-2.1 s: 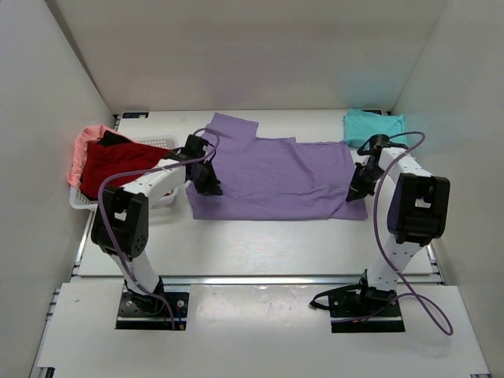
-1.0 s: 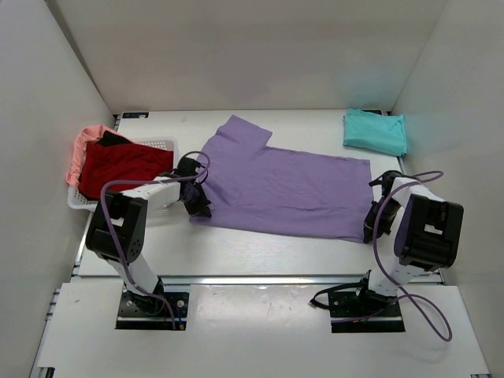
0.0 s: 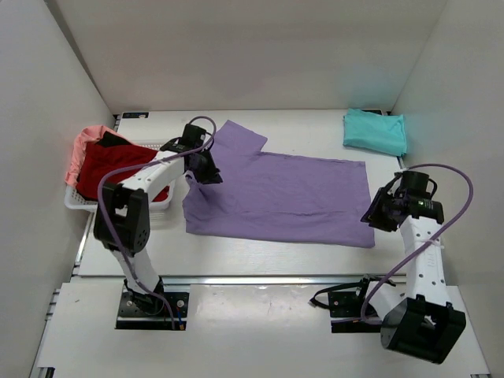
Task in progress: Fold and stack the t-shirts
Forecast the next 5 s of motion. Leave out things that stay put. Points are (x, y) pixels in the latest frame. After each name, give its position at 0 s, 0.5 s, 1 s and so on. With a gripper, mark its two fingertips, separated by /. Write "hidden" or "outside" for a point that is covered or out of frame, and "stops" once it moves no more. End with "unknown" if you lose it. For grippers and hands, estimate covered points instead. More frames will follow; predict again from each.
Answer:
robot's left gripper: (220, 181)/(221, 181) (222, 172)/(223, 172) (226, 174)/(226, 173) (225, 174)/(226, 173) (223, 174)/(223, 174) (223, 174)/(223, 173) (222, 174)/(223, 174) (221, 174)/(221, 173) (218, 161)/(221, 158) (217, 127)/(225, 122) (211, 141)/(220, 136)
robot's right gripper: (363, 220)/(370, 224) (361, 214)/(369, 217) (362, 215)/(370, 218) (364, 223)/(365, 224) (366, 230)/(368, 231) (367, 234)/(368, 235) (367, 237)/(368, 237) (374, 240)/(376, 241) (372, 198)/(378, 201) (365, 180)/(372, 183) (364, 180)/(371, 184)

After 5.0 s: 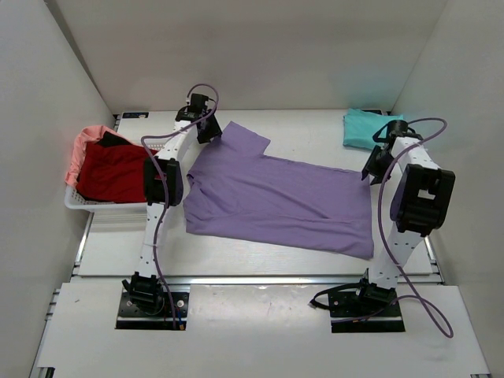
purple t-shirt: (275, 198) (275, 198) (273, 194) (275, 199) (277, 206) (277, 211) (277, 213) (277, 213) (278, 213) (276, 192) (266, 200)
robot's left gripper: (210, 141)/(220, 136) (225, 140)/(225, 140) (220, 137)/(220, 137) (215, 136)/(215, 136) (200, 159)/(200, 159) (204, 172)/(204, 172) (199, 185)/(200, 184) (216, 185)/(220, 183) (224, 211)/(228, 210) (240, 152)/(241, 151) (244, 146)/(245, 146)
robot's right gripper: (364, 180)/(372, 183) (363, 178)/(372, 182) (363, 167)/(364, 167) (368, 173)/(369, 174) (369, 188)/(370, 189) (368, 199)/(370, 200) (371, 209)/(377, 212) (364, 198)/(365, 198) (349, 205)/(350, 206) (316, 229)/(317, 229) (285, 249)/(286, 250)

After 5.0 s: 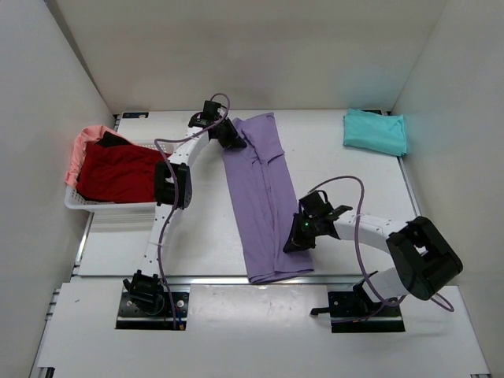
purple t-shirt: (265, 200) (264, 200) (264, 200) (264, 200) (264, 200) (262, 192) (259, 182) (257, 178) stops
robot's left gripper: (245, 146)/(245, 145) (251, 132)/(253, 130) (233, 190)/(241, 187) (234, 262)/(247, 258) (247, 270)/(255, 269) (246, 275)/(246, 275) (237, 210)/(237, 210) (219, 187)/(227, 180) (222, 223)/(233, 216) (225, 229)/(235, 225) (232, 208)/(232, 208)
robot's right gripper: (284, 250)/(286, 250) (277, 250)/(278, 250) (287, 236)/(292, 236) (305, 255)/(318, 256) (298, 266)/(307, 267) (301, 281)/(303, 281) (293, 214)/(295, 214) (287, 167)/(297, 168) (296, 213)/(308, 215) (283, 225)/(295, 226) (289, 204)/(290, 204)

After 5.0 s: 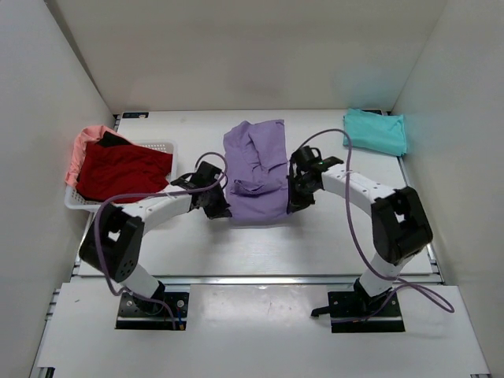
purple t-shirt: (256, 172) (255, 199) (254, 202) (253, 193) (253, 189) (253, 189) (266, 183) (331, 145) (368, 132) (380, 131) (380, 132)
robot's left gripper: (230, 214)/(230, 214) (226, 240)/(226, 240) (219, 251)/(219, 251) (215, 159)/(221, 153) (219, 172)/(225, 167) (223, 185)/(229, 180) (225, 189)/(231, 185) (224, 213)/(230, 210) (227, 215)/(233, 212) (229, 216)/(234, 213) (213, 186)/(233, 176)
robot's right gripper: (288, 211)/(290, 211) (296, 240)/(298, 240) (292, 244)/(293, 244) (279, 144)/(292, 147) (280, 187)/(299, 188) (267, 185)/(285, 187) (279, 180)/(282, 180) (349, 129)/(352, 129) (393, 111)/(397, 111) (394, 96)/(409, 94) (369, 108)/(393, 107)

